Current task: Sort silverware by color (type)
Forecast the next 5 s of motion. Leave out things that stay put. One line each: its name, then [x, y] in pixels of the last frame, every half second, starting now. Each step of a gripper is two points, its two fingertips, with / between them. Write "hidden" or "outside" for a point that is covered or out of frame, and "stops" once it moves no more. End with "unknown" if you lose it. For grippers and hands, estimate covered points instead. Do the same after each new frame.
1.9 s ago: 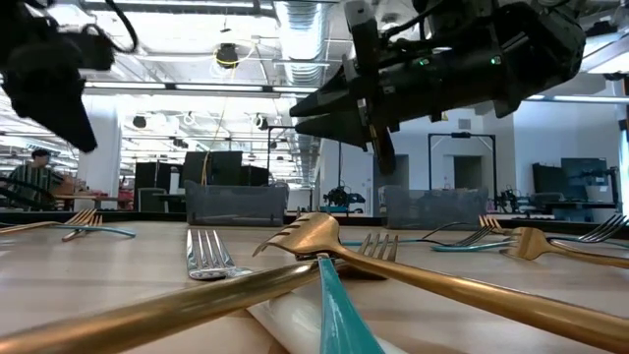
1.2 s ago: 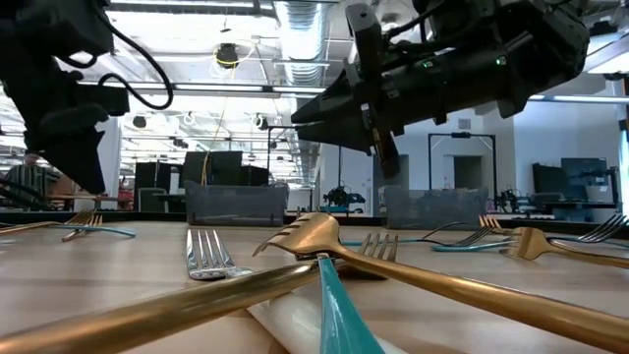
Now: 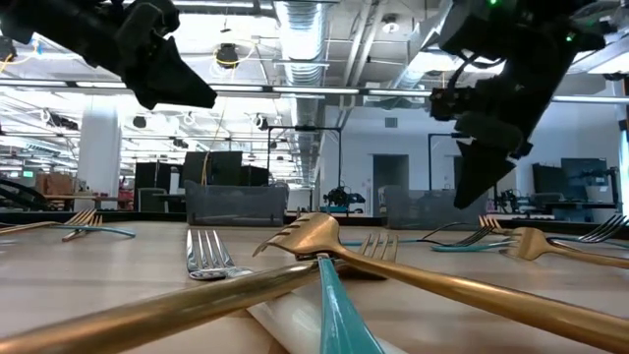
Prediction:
teal-handled fork: [496, 231] [496, 234] [499, 231] [499, 231] [487, 217] [457, 182] [427, 148] [431, 188] [432, 213] [432, 218] [432, 218]
gold fork: [539, 237] [540, 239] [541, 237] [541, 237] [551, 237] [578, 238] [605, 239] stops
robot's left gripper: [214, 104]/[215, 98] [215, 122]/[216, 118] [222, 133]/[224, 129] [222, 133]/[224, 130] [221, 136]/[223, 133] [221, 134]/[224, 132] [223, 136]/[227, 135] [220, 140]/[224, 140] [219, 139]/[224, 140] [218, 146]/[225, 146] [215, 180]/[221, 182]
robot's right gripper: [460, 206]/[464, 204] [477, 243]/[479, 237] [465, 194]/[468, 193] [473, 190]/[475, 191] [493, 256]/[491, 246] [457, 200]/[457, 199] [407, 142]/[408, 141] [411, 180]/[412, 178] [468, 180]/[479, 179] [557, 177]/[574, 178] [623, 221]/outside

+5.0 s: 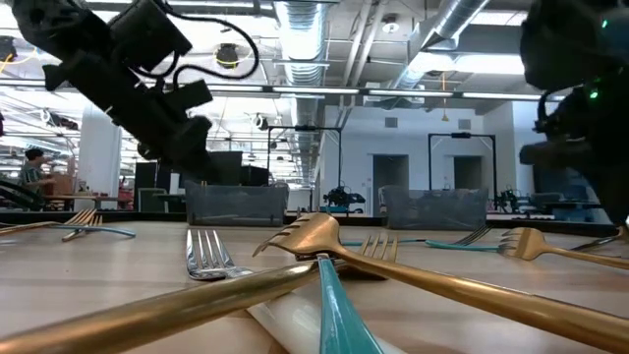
gold fork: [607, 239] [607, 239] [609, 241] [536, 212] [428, 158] [372, 82] [323, 24] [303, 34] [303, 18] [304, 31] [272, 74]
robot's left gripper: [215, 180]/[221, 182] [213, 188]/[219, 190] [213, 188]/[219, 191] [227, 152]/[230, 150] [230, 95]/[231, 85] [271, 40]/[266, 24] [326, 3]/outside [322, 1]/outside [312, 11]/outside [307, 1]/outside [208, 118]/[207, 117]
robot's right gripper: [623, 221]/outside [598, 224]/[624, 221] [608, 256]/outside [527, 232]/[529, 232] [388, 135]/[389, 135] [328, 10]/[328, 11] outside outside outside outside [314, 16]/[325, 25]

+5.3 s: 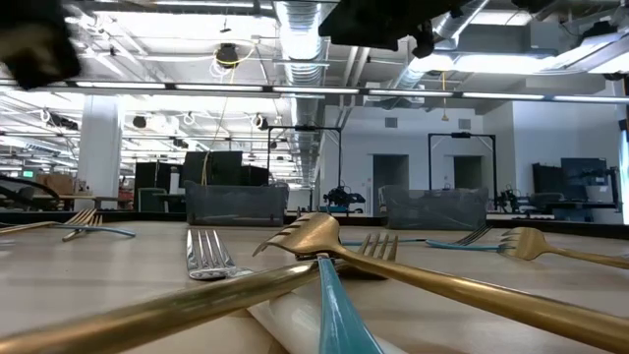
teal-handled fork: [413, 240] [413, 240] [413, 240] [413, 240] [413, 240] [413, 240] [414, 240] [416, 240] [426, 186] [430, 160] [430, 182]
robot's left gripper: [60, 30]/[58, 27] outside outside [13, 76]/outside [120, 74]/[112, 62] [146, 96]/[142, 87] [158, 98]/[156, 91] [158, 102]/[156, 97] [163, 124]/[163, 121] [162, 126]/[162, 123] [153, 136]/[153, 133]
robot's right gripper: [320, 33]/[334, 41] [320, 35]/[334, 43] [323, 50]/[336, 55] [389, 164]/[394, 169] [573, 211]/[580, 217] [548, 204]/[555, 208] [427, 202]/[428, 202] [424, 261]/[424, 256] [432, 225]/[432, 225] [439, 144]/[439, 144] [440, 184]/[440, 182]

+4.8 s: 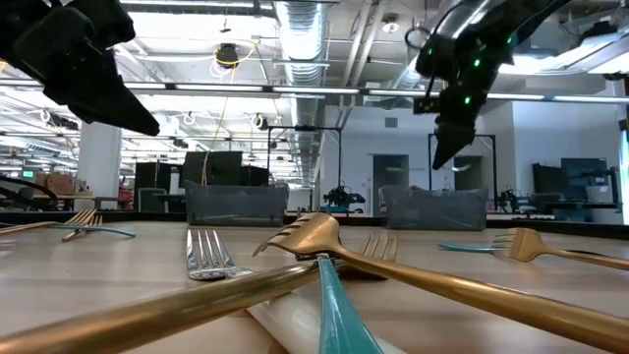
teal-handled fork: [428, 168] [433, 201] [434, 216] stops
gold fork: [563, 254] [563, 254] [563, 254] [563, 254] [560, 254] [465, 183] [338, 82] [313, 50] [288, 18] [270, 8] hidden
robot's left gripper: [157, 131]/[156, 128] [155, 135]/[155, 131] [159, 131]/[160, 127] [164, 123]/[166, 121] [167, 119]/[168, 117] [170, 117]/[171, 113] [213, 42]/[209, 30] outside outside outside outside
robot's right gripper: [435, 168]/[435, 167] [441, 180]/[446, 177] [471, 157]/[474, 162] [525, 167]/[524, 176] [549, 272]/[549, 269] [420, 179]/[422, 180] [300, 30]/[302, 32] outside outside outside outside/[279, 5]

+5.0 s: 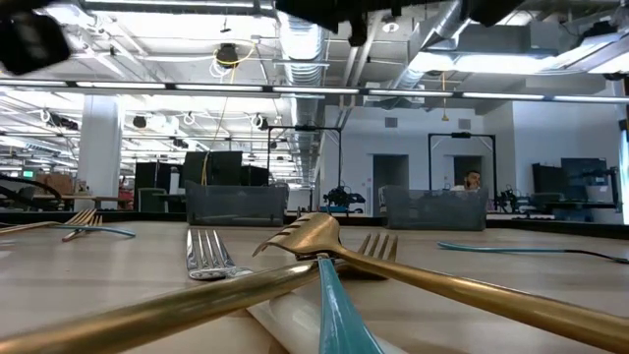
gold fork: [37, 225] [37, 225] [37, 225] [37, 225] [37, 225] [37, 225] [37, 221] [37, 202] [44, 222] [53, 223] [61, 225]
gold fork: [84, 229] [84, 229] [84, 229] [84, 229] [84, 229] [84, 229] [84, 229] [88, 229] [111, 229] stops
robot's left gripper: outside outside outside outside [76, 113]/[70, 100] [75, 155]/[74, 153] [75, 200]/[80, 202] [77, 228]/[84, 229] [103, 222]/[105, 221] [152, 186]/[152, 186] [132, 202]/[142, 196]
robot's right gripper: outside/[279, 5] [270, 37]/[282, 49] [270, 46]/[284, 59] [287, 106]/[299, 117] [263, 131]/[278, 146] [175, 170]/[193, 183] [176, 166]/[195, 179] [178, 174]/[198, 186] [183, 182]/[203, 193] [185, 192]/[206, 202] [193, 198]/[214, 205]

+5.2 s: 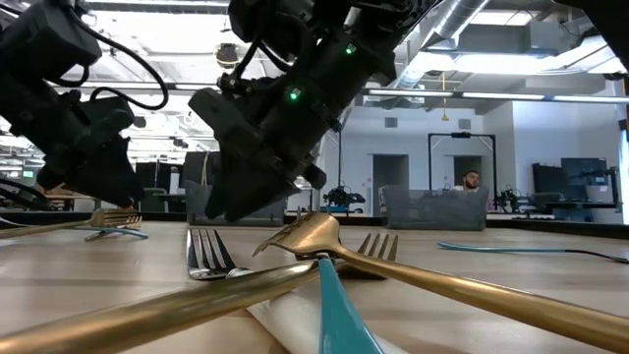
gold fork: [65, 225] [64, 225] [63, 225] [63, 225] [63, 225] [63, 225] [61, 225] [55, 226] [48, 224] [77, 200] [86, 157]
teal-handled fork: [76, 228] [77, 228] [79, 228] [79, 228] [79, 228] [77, 228] [77, 228] [76, 228] [78, 222] [106, 197] [122, 156]
robot's left gripper: [131, 204]/[143, 198] [144, 222]/[157, 218] [151, 235]/[164, 232] [159, 230]/[171, 226] [155, 233]/[167, 230] [157, 213]/[166, 213] [103, 205]/[111, 204] [66, 226]/[75, 225] [87, 230]/[89, 230] [136, 202]/[136, 202] [153, 150]/[153, 150]
robot's right gripper: [210, 212]/[230, 217] [261, 162]/[278, 160] [317, 154]/[332, 150] [257, 154]/[276, 159] [303, 117]/[320, 127] [324, 144]/[340, 157] [319, 140]/[335, 153] stops

